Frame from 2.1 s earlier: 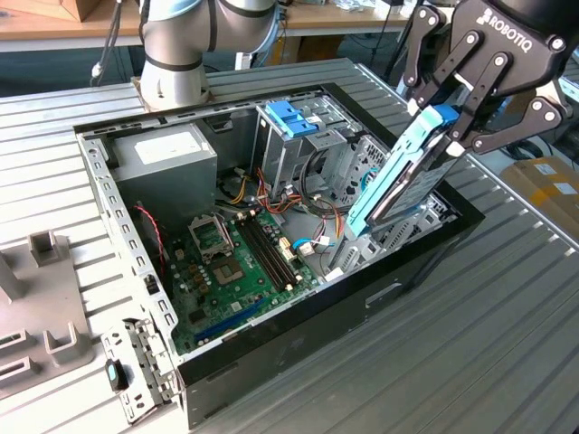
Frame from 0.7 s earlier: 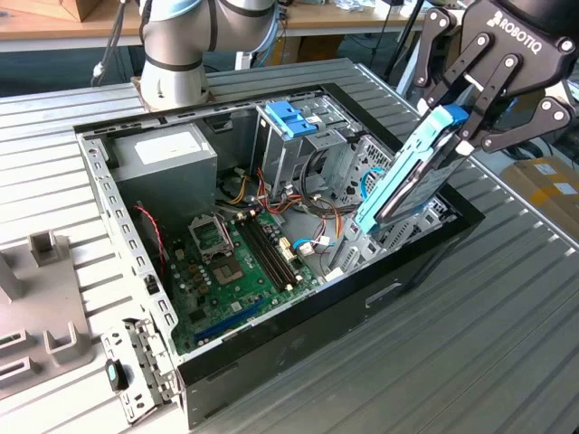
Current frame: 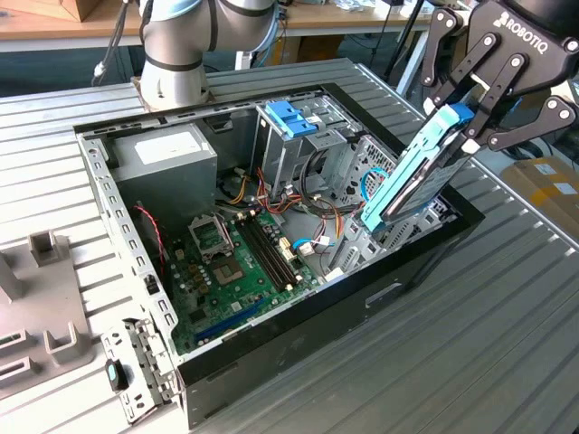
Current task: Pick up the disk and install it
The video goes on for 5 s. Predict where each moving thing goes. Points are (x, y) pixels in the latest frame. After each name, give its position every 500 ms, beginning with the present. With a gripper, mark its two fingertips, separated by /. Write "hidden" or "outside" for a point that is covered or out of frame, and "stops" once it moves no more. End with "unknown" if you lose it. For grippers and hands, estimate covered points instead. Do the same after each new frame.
hard disk in blue caddy: (433, 165) (439, 164) (442, 163) (446, 162) (450, 162) (452, 161) (455, 161) (457, 160) (459, 160) stops
black Robotiq gripper: (421, 144)/(441, 164) (426, 143)/(446, 162) (430, 142)/(450, 161) (434, 142)/(454, 161) (438, 141)/(458, 160) (441, 141)/(460, 159) (443, 141)/(463, 159) (445, 140)/(465, 158) (447, 140)/(467, 158) stops

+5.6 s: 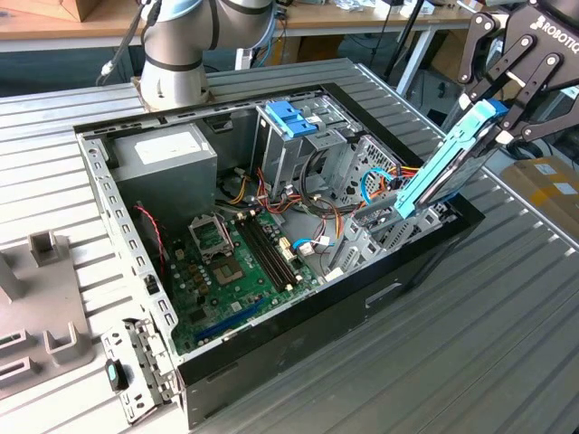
hard disk in blue caddy: (465, 158) (466, 158) (467, 157) (468, 157) (466, 157) (459, 157) (452, 157) (444, 160) (435, 165) (427, 164) (422, 163)
black Robotiq gripper: (454, 138)/(474, 156) (455, 138)/(475, 156) (457, 138)/(477, 155) (458, 138)/(478, 155) (456, 137)/(475, 155) (448, 137)/(468, 154) (441, 137)/(460, 154) (432, 140)/(451, 156) (422, 146)/(441, 163) (415, 144)/(433, 160) (411, 143)/(427, 160)

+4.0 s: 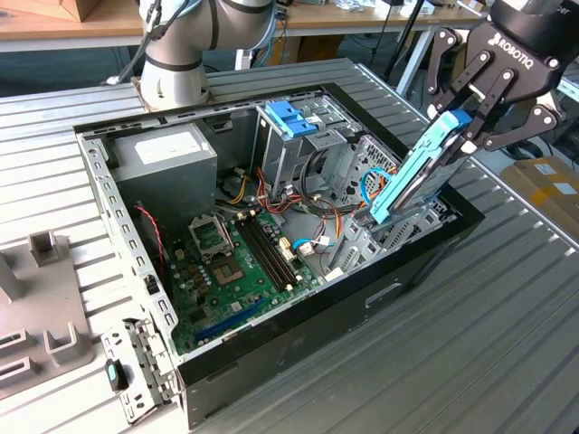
hard disk in blue caddy: (435, 165) (427, 164) (422, 163) (420, 164) (419, 165) (418, 168) (417, 169) (416, 171) (414, 174) (412, 176) (411, 178)
black Robotiq gripper: (422, 146)/(441, 163) (415, 144)/(433, 160) (411, 143)/(427, 160) (409, 145)/(425, 160) (408, 146)/(424, 162) (407, 148)/(423, 164) (405, 150)/(421, 166) (404, 152)/(420, 169) (402, 155)/(418, 171) (401, 158)/(417, 173) (399, 160)/(416, 175)

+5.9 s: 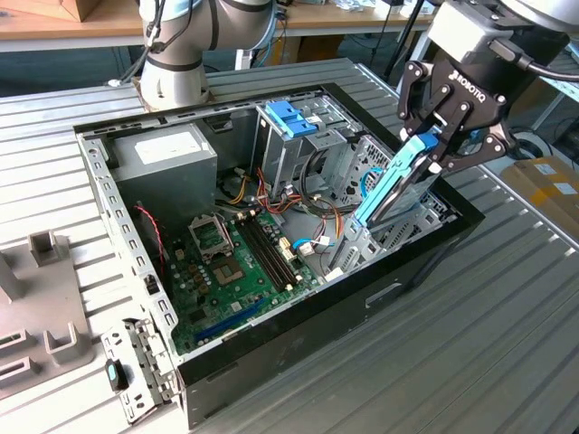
hard disk in blue caddy: (410, 182) (409, 184) (408, 185) (407, 187) (406, 188) (405, 189) (405, 190) (391, 207) (370, 235) stops
black Robotiq gripper: (397, 164)/(413, 179) (396, 166)/(413, 181) (395, 167)/(412, 183) (395, 168)/(410, 184) (394, 170)/(409, 185) (393, 172)/(408, 187) (392, 172)/(407, 188) (390, 171)/(408, 189) (387, 168)/(409, 192) (392, 171)/(407, 187) (397, 174)/(405, 182)

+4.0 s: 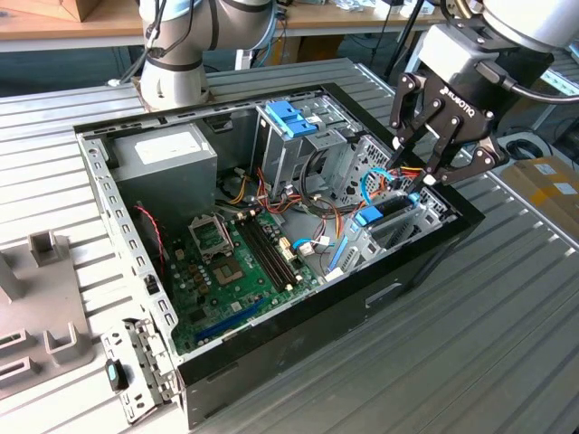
black Robotiq gripper: (387, 168)/(409, 192) (392, 171)/(407, 187) (397, 174)/(405, 182) (404, 173)/(409, 177) (411, 167)/(417, 172) (414, 162)/(420, 167) stops

